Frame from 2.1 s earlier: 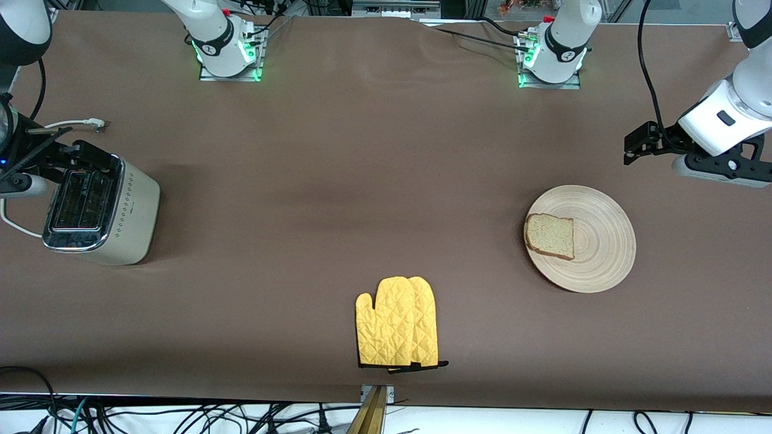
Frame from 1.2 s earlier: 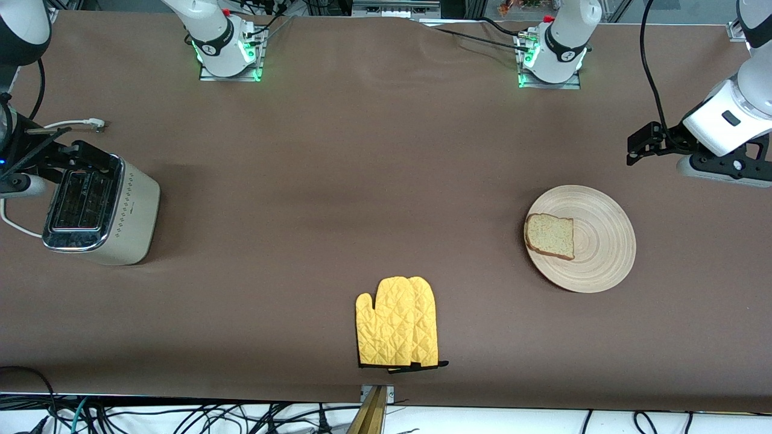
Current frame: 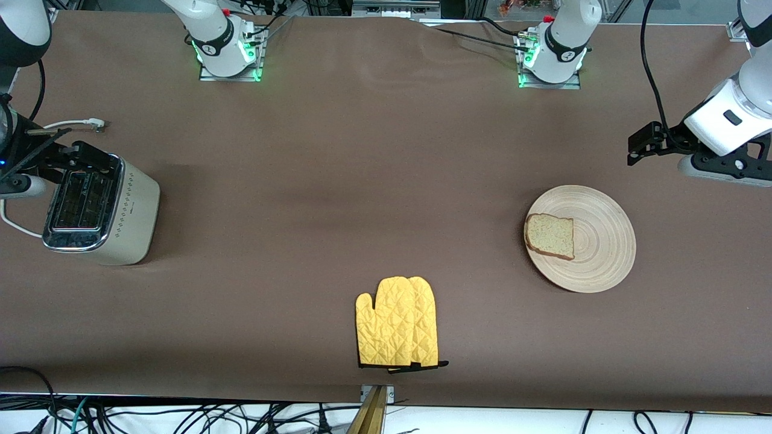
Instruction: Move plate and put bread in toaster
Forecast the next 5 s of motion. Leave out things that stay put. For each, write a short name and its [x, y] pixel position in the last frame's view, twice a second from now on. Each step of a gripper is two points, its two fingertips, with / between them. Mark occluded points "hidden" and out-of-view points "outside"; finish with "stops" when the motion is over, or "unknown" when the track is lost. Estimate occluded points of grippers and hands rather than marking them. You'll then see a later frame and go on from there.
round wooden plate: [580, 239] [580, 239] [580, 239] [580, 239] [580, 239] [580, 239] [580, 239] [580, 239] [576, 237] [534, 228] [453, 220]
slice of bread: [550, 236] [550, 236] [550, 236] [550, 236] [550, 236] [550, 236] [550, 236] [550, 236] [545, 236] [505, 227] [426, 215]
robot's left gripper: [631, 161]/[679, 168] [631, 161]/[679, 168] [632, 161]/[680, 168] [632, 161]/[680, 168] [638, 166]/[685, 172] [665, 200]/[688, 199] [648, 225]/[662, 229] [632, 233]/[640, 236] [614, 235]/[615, 236] [584, 225]/[584, 226] [474, 216]/[475, 217]

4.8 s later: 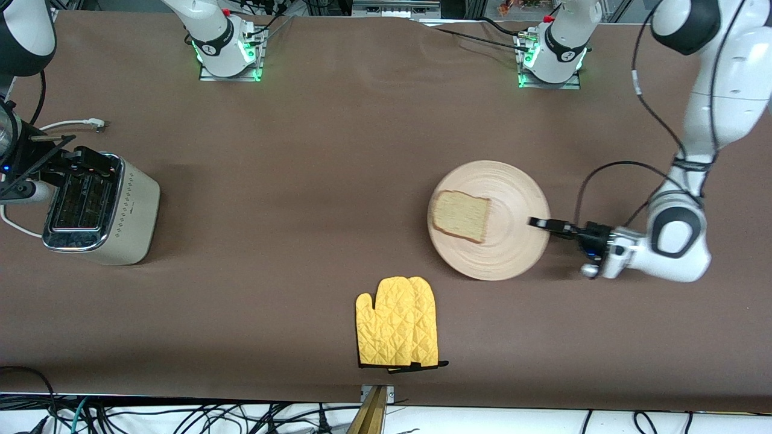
round wooden plate: [489, 221] [408, 219] [393, 218] stops
slice of bread: [461, 216] [383, 214] [370, 213] [370, 213] [371, 213] [372, 213] [372, 213] [372, 213] [375, 214] stops
robot's left gripper: [531, 220]/[531, 220] [437, 219]/[438, 220] [450, 222]/[458, 228] [544, 218]/[567, 237] [610, 191]/[657, 199] [624, 144]/[673, 147] [626, 155]/[674, 158] stops
robot's right gripper: [63, 182]/[111, 179] [79, 189]/[124, 186] [163, 199]/[201, 196] [260, 210]/[296, 211] [313, 213]/[346, 216] [327, 215]/[359, 217] [338, 212]/[370, 214] [337, 213]/[369, 215] [344, 214]/[364, 215] [353, 215]/[355, 215] [353, 216]/[353, 216]

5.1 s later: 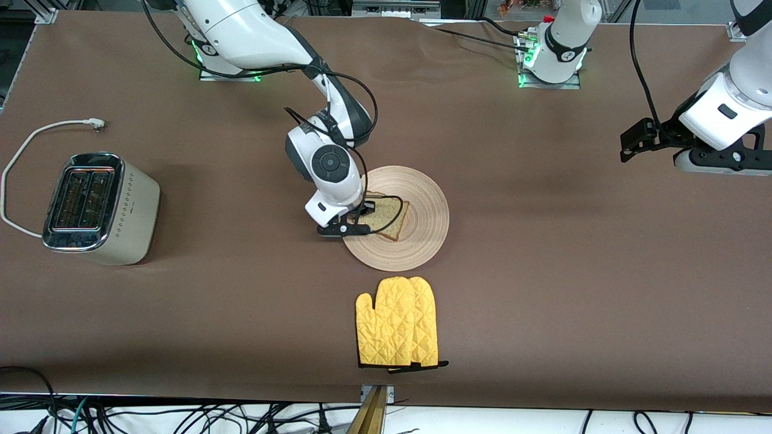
slice of bread: [381, 215] [369, 214] [330, 208] [291, 199] [190, 183] [129, 181] [97, 189] [74, 197] stops
robot's right gripper: [353, 216]/[353, 216] [348, 210]/[348, 210] [319, 202]/[319, 202] [278, 192]/[279, 192] [177, 177]/[177, 177] [58, 162]/[59, 162] [13, 175]/[14, 175] [29, 190]/[30, 190] [34, 198]/[34, 198] [25, 203]/[26, 203] [22, 196]/[23, 196]

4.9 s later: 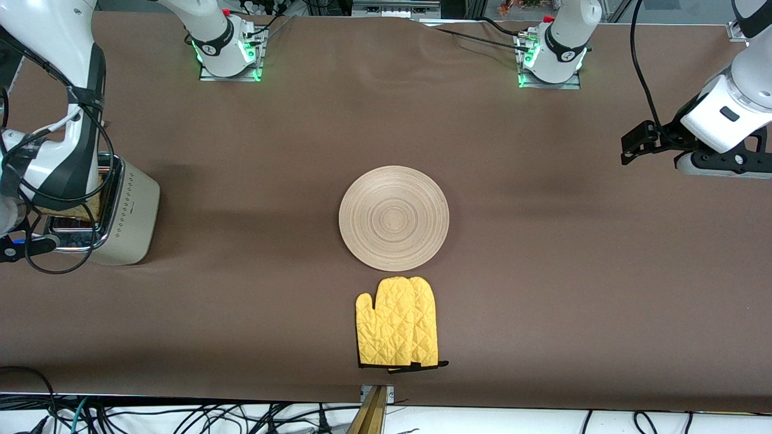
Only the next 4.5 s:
slice of bread: [76, 200] [79, 201] [81, 202] hidden hidden [93, 199] stops
robot's right gripper: [24, 199]/[25, 199] [16, 193]/[17, 193] [32, 199]/[33, 199] [52, 213]/[53, 213] [52, 224]/[77, 222] [52, 223]/[102, 220] [106, 220]/[152, 211] [84, 225]/[134, 212] [59, 200]/[113, 187] [58, 176]/[108, 171]

